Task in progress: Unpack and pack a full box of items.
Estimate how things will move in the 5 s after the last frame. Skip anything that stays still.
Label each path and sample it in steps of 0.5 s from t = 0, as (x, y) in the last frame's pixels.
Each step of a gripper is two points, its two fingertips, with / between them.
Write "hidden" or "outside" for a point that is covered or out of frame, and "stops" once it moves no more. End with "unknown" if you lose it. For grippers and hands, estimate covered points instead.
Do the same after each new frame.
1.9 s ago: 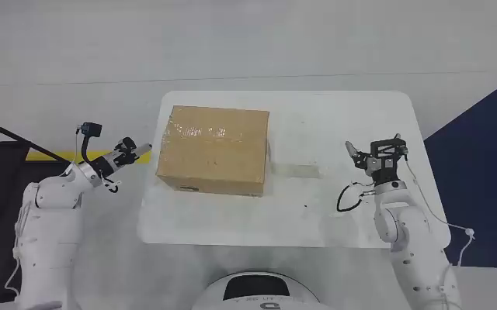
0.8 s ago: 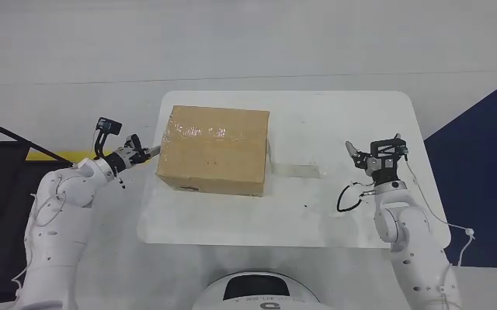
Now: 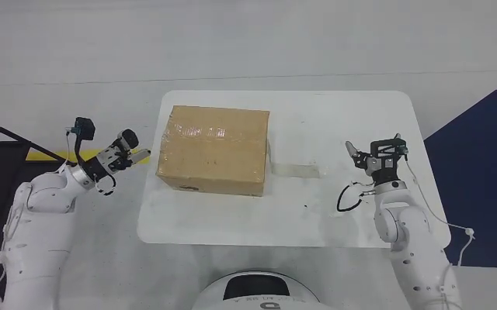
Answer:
cardboard box: (214, 151) (214, 151) (214, 151) (214, 153) (214, 160) (213, 163) (212, 164) (212, 165) (212, 164) (213, 163) (213, 159)
robot's left gripper: (133, 133)/(149, 152) (141, 140)/(166, 155) (140, 136)/(161, 153) (143, 136)/(161, 161) (148, 150)/(169, 184) (129, 140)/(152, 169) (139, 128)/(168, 147) (147, 123)/(174, 144) (151, 121)/(179, 140) (148, 95)/(179, 108) (164, 96)/(194, 103)

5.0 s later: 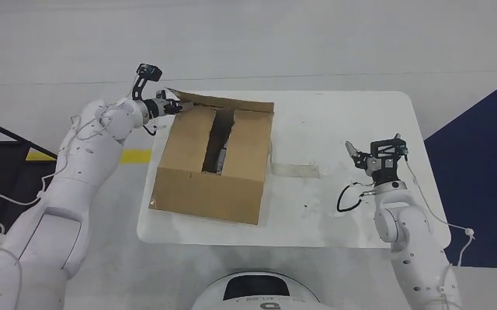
cardboard box: (213, 159) (216, 146) (217, 151) (218, 156) (218, 157) (218, 157) (218, 157) (218, 157) (218, 157) (215, 157) (211, 156)
robot's left gripper: (164, 96)/(194, 103) (158, 84)/(190, 86) (168, 100)/(195, 105) (145, 98)/(163, 99) (130, 109)/(146, 112) (130, 109)/(146, 112) (130, 109)/(146, 112) (130, 109)/(146, 112) (137, 110)/(141, 107) (109, 96)/(105, 90) (99, 92)/(93, 85)
robot's right gripper: (342, 143)/(392, 134) (342, 143)/(392, 134) (342, 143)/(392, 134) (342, 143)/(392, 134) (303, 135)/(344, 118) (266, 125)/(294, 100) (231, 129)/(255, 111) (190, 148)/(214, 140) (182, 131)/(196, 132) (141, 143)/(160, 139) (135, 152)/(160, 147)

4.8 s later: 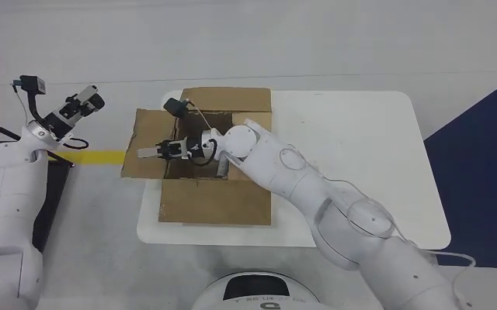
robot's left gripper: (98, 94)/(92, 87) (119, 95)/(117, 95) (157, 108)/(168, 136) (186, 124)/(200, 161) (202, 132)/(215, 164) (215, 130)/(226, 165) (223, 109)/(245, 148) (254, 114)/(274, 156) (230, 78)/(258, 115) (238, 104)/(261, 143) (261, 118)/(279, 158)
robot's right gripper: (136, 155)/(161, 150) (173, 112)/(185, 106) (282, 121)/(287, 109) (304, 146)/(307, 137) (287, 140)/(288, 141) (280, 144)/(279, 144) (281, 148)/(273, 146) (350, 146)/(331, 140) (377, 150)/(355, 128) (339, 137)/(322, 121) (369, 147)/(348, 134)

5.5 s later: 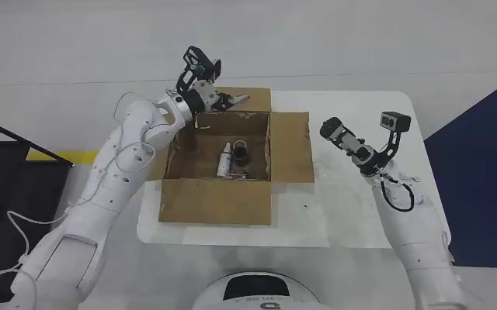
black cylindrical cup: (241, 156) (241, 156) (241, 156) (241, 156) (241, 156) (241, 156) (241, 156) (240, 156) (238, 156) (253, 156) (296, 153)
robot's left gripper: (219, 62)/(250, 99) (131, 61)/(170, 83) stops
robot's right gripper: (344, 137)/(324, 121) (267, 121)/(268, 115) (260, 120)/(264, 114) (213, 152)/(240, 129) (213, 152)/(240, 129) (209, 149)/(242, 134) (226, 152)/(245, 144) (234, 152)/(250, 145) (238, 153)/(251, 147) (234, 139)/(234, 139) (254, 99)/(254, 99)

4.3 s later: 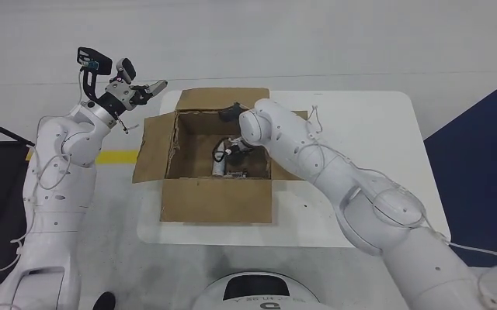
black cylindrical cup: (236, 157) (279, 154) (322, 152) (358, 161) (357, 171) (349, 164) hidden hidden (349, 164) stops
robot's right gripper: (240, 149)/(241, 149) (226, 110)/(226, 110) (327, 101)/(327, 101) (370, 160)/(370, 160) (369, 170)/(369, 170) (350, 152)/(382, 170) (285, 110)/(330, 113) (240, 110)/(282, 103) (207, 145)/(242, 127) (229, 147)/(247, 141) (233, 143)/(245, 138)

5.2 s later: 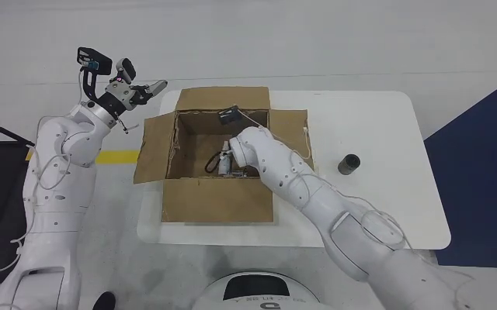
white tape roll: hidden hidden hidden hidden (350, 129) (359, 148) (369, 173) (366, 175) hidden (366, 175) (366, 175)
robot's right gripper: (234, 144)/(245, 140) (240, 147)/(245, 145) (232, 133)/(233, 133) (236, 129)/(237, 129) (315, 115)/(315, 115) (385, 154)/(385, 154) (377, 172)/(378, 173) (371, 164)/(382, 172) (292, 118)/(313, 118) (215, 138)/(233, 130) (212, 155)/(230, 148)

